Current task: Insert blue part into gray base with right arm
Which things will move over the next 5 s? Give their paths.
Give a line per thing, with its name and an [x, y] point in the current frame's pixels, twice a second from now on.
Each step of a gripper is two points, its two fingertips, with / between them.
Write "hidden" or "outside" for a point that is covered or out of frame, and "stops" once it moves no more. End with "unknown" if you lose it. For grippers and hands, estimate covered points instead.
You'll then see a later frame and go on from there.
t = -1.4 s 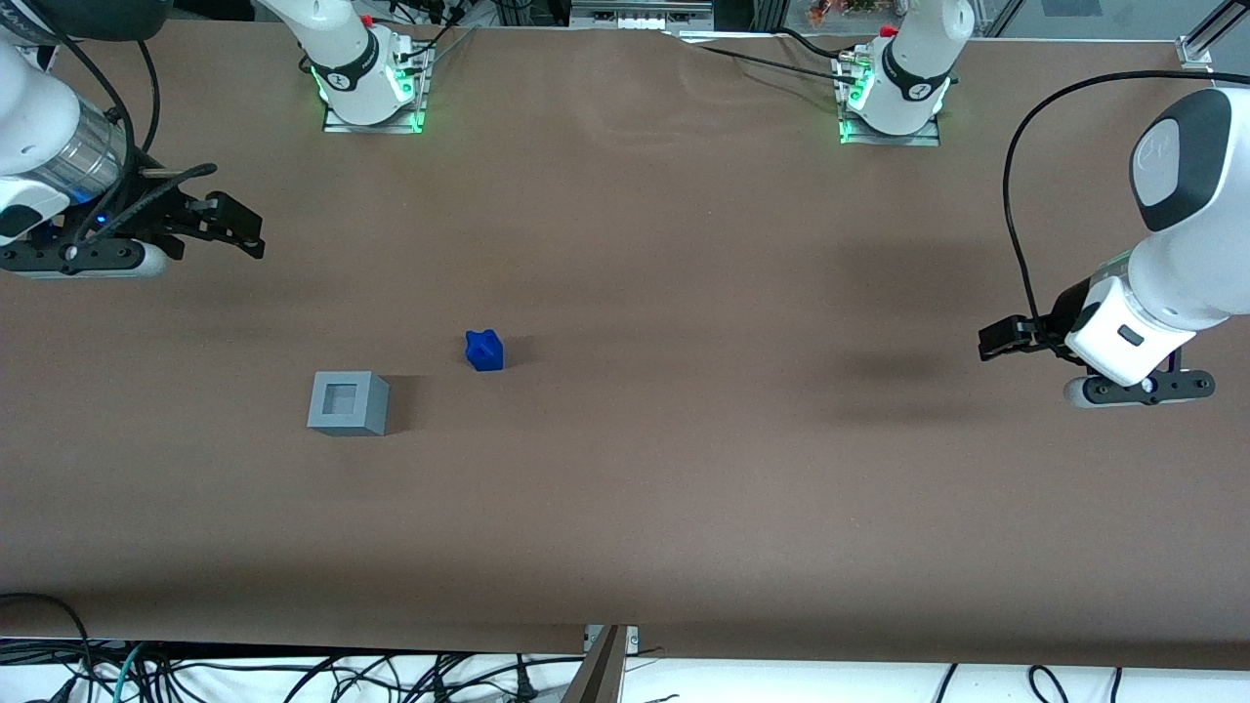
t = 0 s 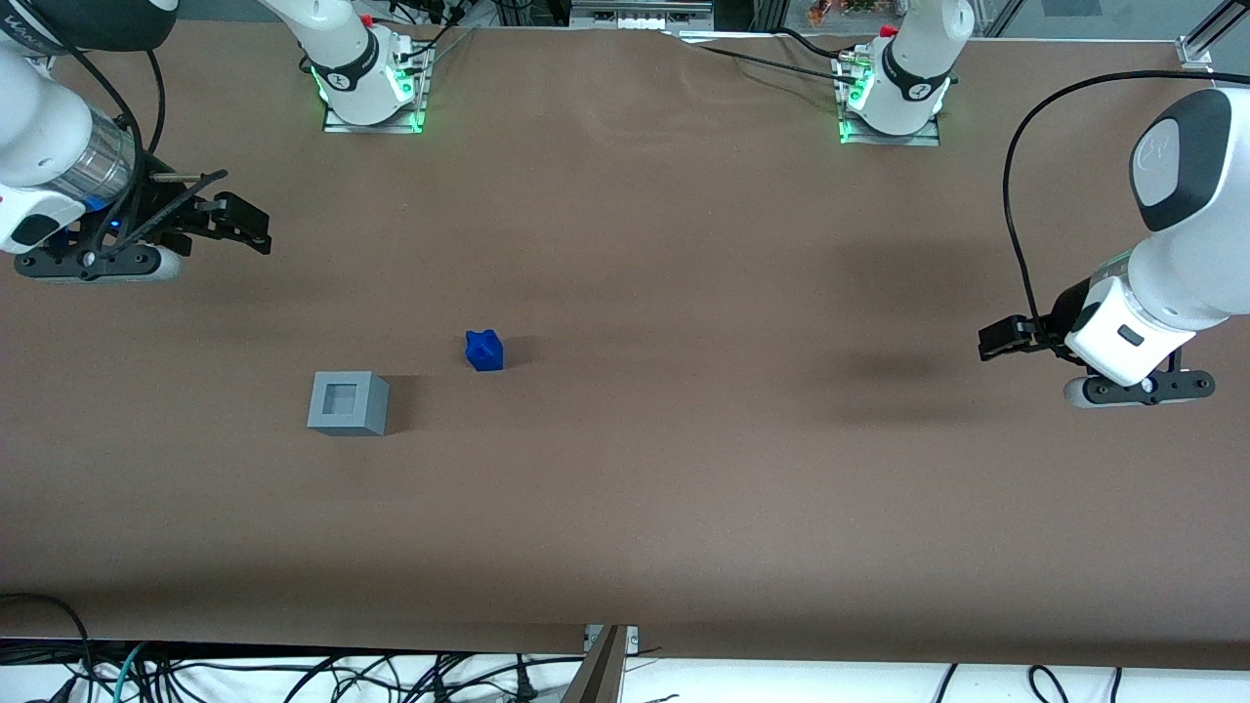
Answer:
blue part: [484, 350] [484, 350] [484, 350] [484, 350] [484, 350] [484, 350] [484, 350] [485, 350] [488, 352] [477, 354] [400, 357]
gripper: [192, 250]/[265, 247] [193, 250]/[265, 247] [193, 250]/[266, 247] [196, 250]/[268, 248] [216, 255]/[288, 250] [332, 289]/[399, 288] [432, 336]/[488, 337] [450, 347]/[502, 349] [469, 347]/[517, 349] [473, 351]/[500, 352] [350, 343]/[382, 342]

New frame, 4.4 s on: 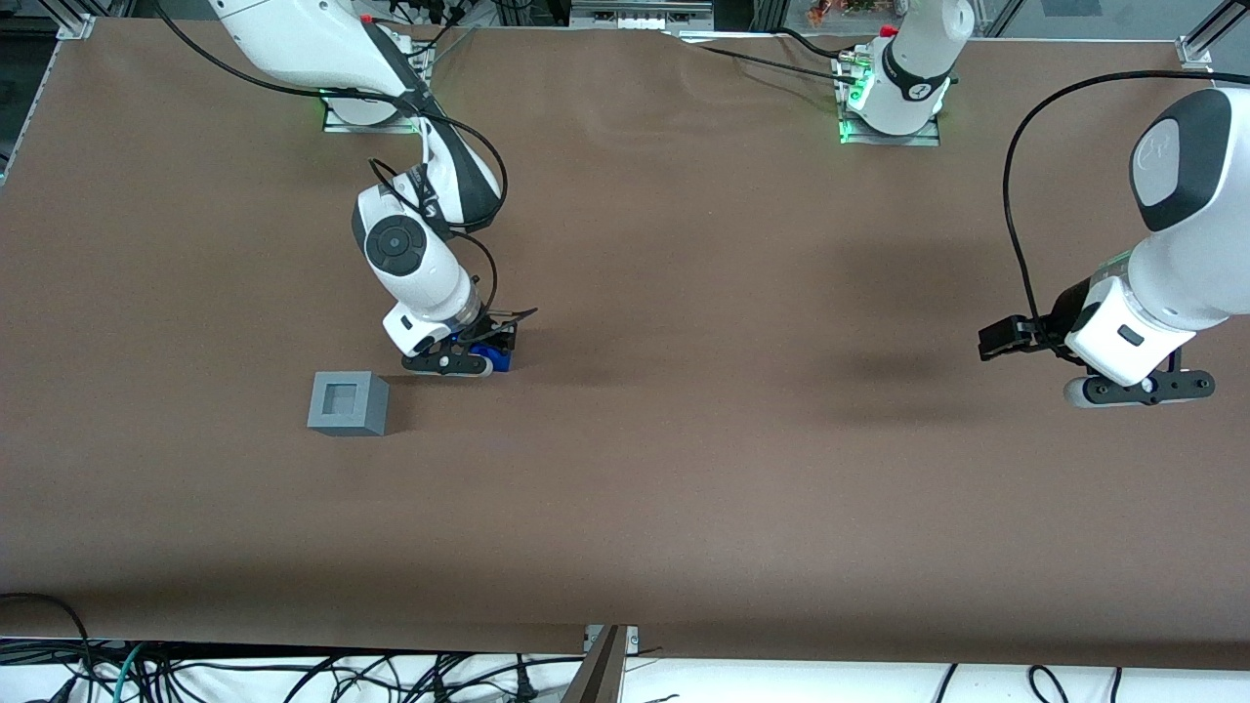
blue part: [490, 353] [414, 357] [337, 360] [315, 371] [322, 386] [328, 395] stops
gripper: [477, 349]/[504, 351] [379, 343]/[411, 342] [288, 353]/[319, 351] [299, 375]/[328, 373] [306, 388]/[336, 387] [316, 395]/[344, 394] [303, 400]/[352, 398] [270, 376]/[327, 372] [141, 294]/[211, 287] [134, 269]/[209, 264] [144, 269]/[218, 264]

